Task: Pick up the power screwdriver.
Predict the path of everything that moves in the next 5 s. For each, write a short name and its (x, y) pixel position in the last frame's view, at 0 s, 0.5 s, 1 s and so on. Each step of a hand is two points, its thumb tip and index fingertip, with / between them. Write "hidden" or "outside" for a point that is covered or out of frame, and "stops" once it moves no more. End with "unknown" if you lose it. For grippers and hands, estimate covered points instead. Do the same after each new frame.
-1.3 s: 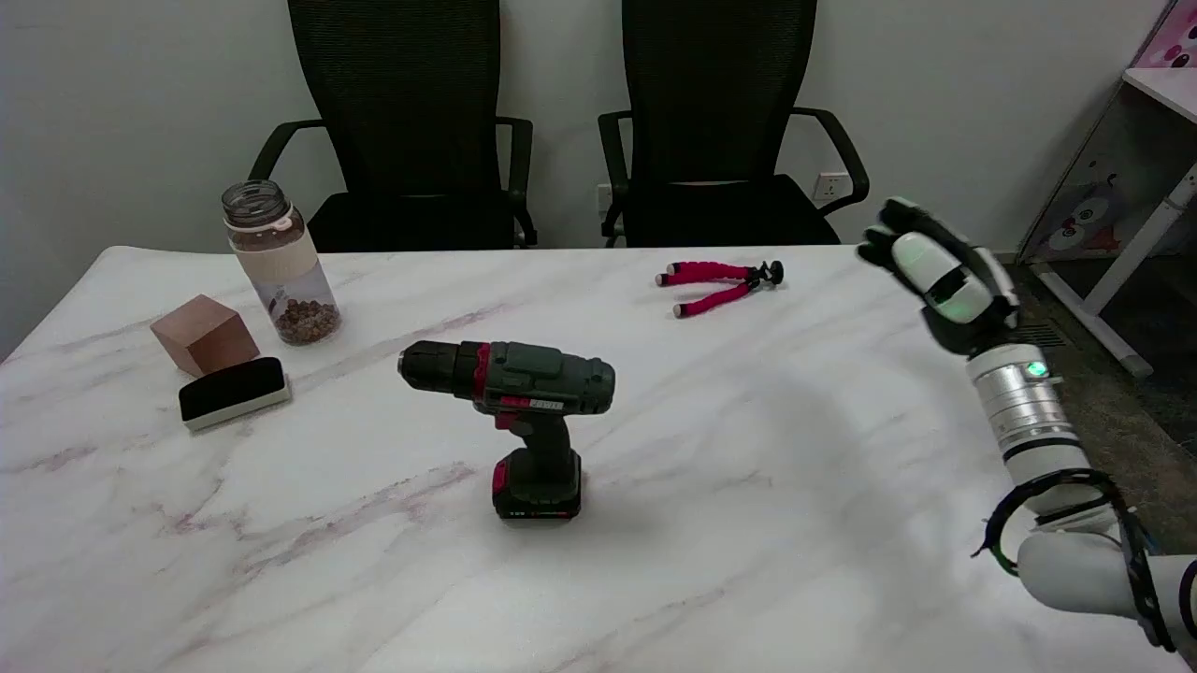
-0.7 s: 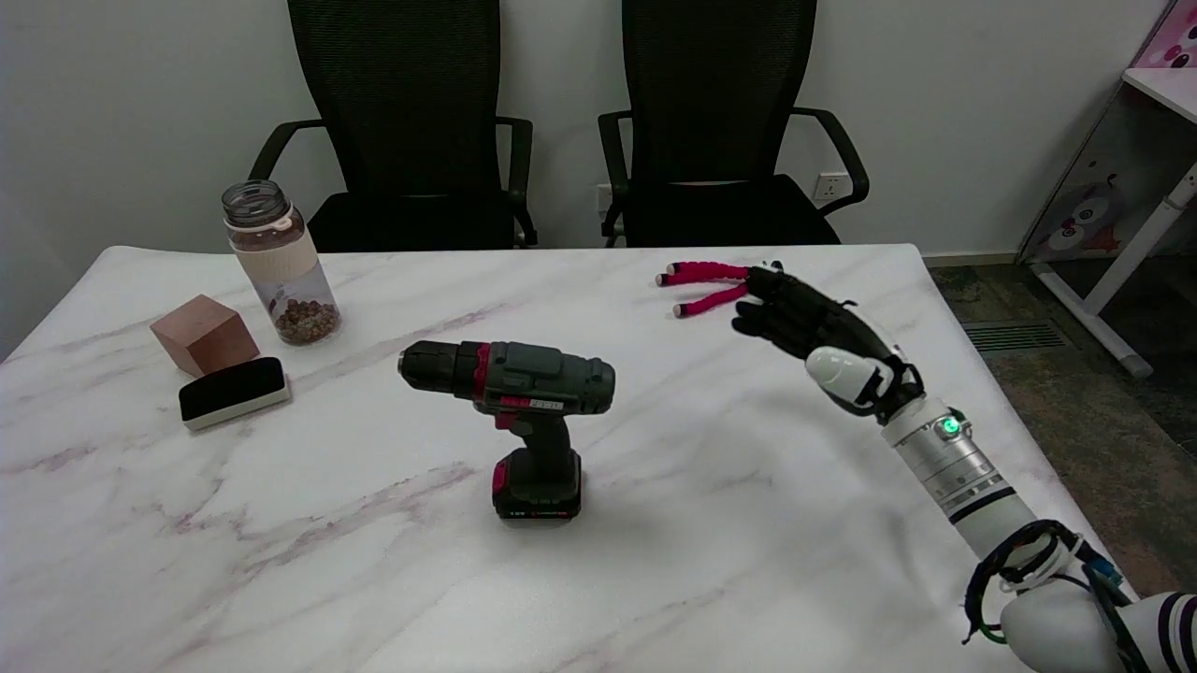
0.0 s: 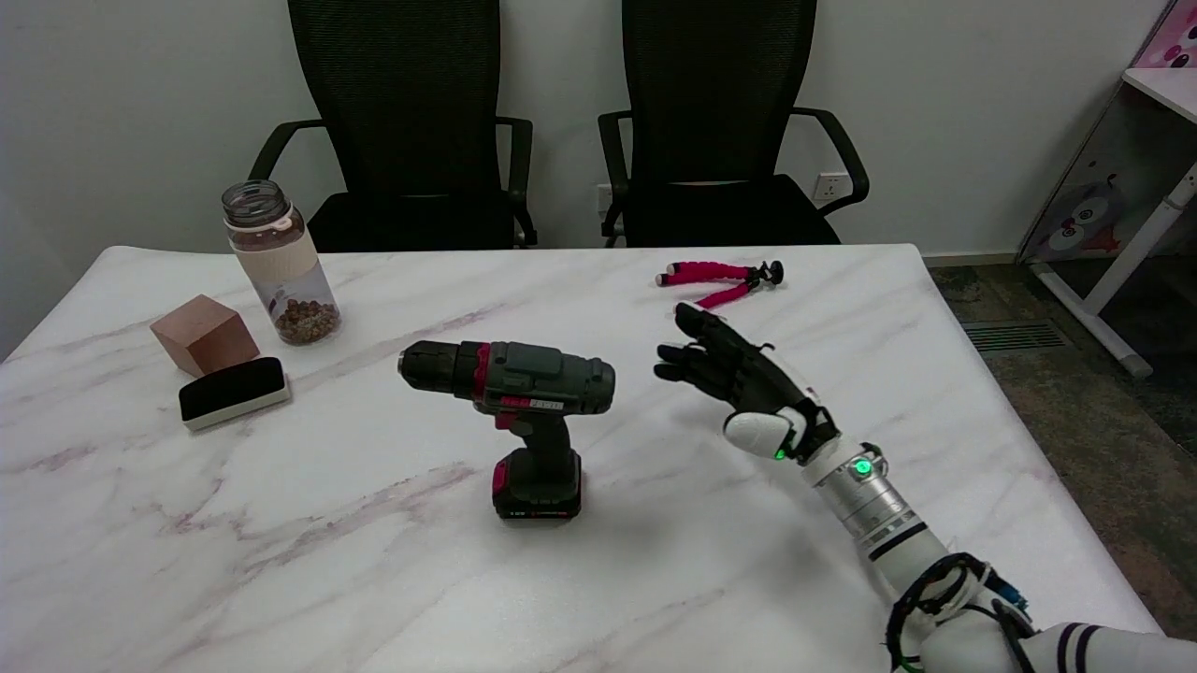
five-fingered robot hand: (729, 426)/(679, 308) (641, 439)/(636, 316) (595, 437)/(602, 314) (578, 443)/(589, 320) (562, 454)/(573, 326) (541, 461)/(552, 330) (520, 467)/(529, 332) (506, 469)/(516, 334) (498, 470)/(512, 335) (497, 472)/(506, 338) (497, 473)/(501, 341)

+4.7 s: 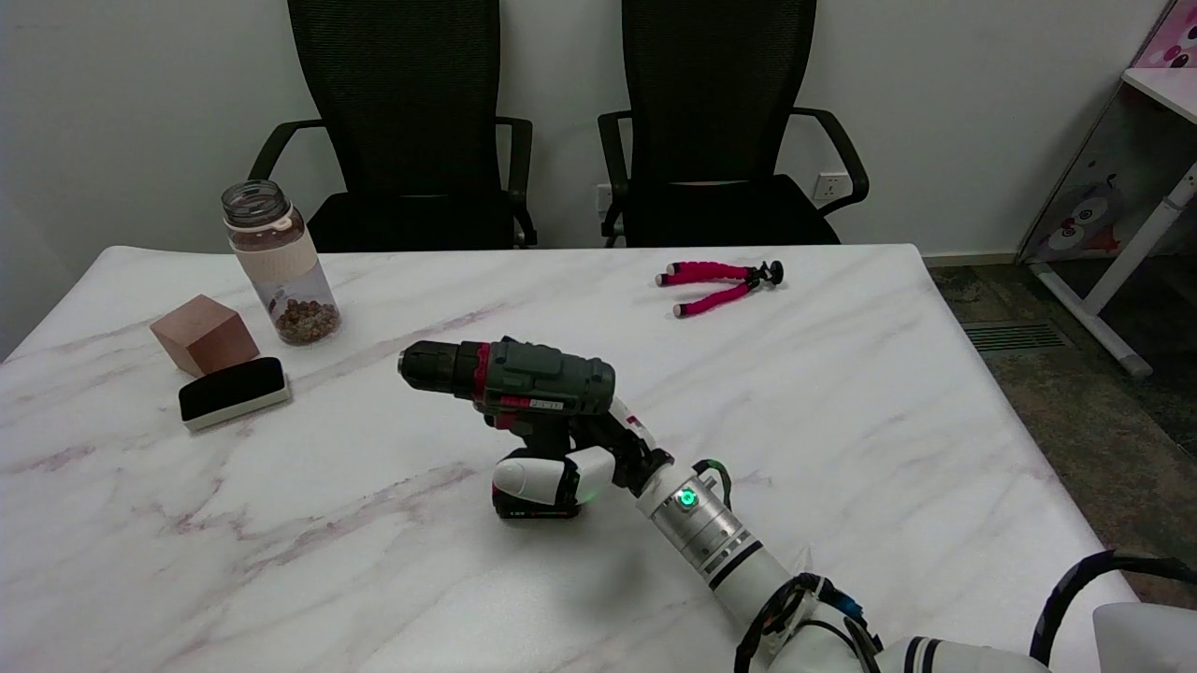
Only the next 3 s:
dark green and red power screwdriver: (518, 415) (518, 415) (533, 422) (537, 427) (537, 409) (539, 358) (540, 306)
five-fingered robot hand: (497, 473)/(503, 340) (497, 473)/(499, 342) (495, 457)/(498, 357) (492, 447)/(497, 390) (490, 424)/(500, 387) (490, 372)/(501, 336) (490, 321)/(503, 285)

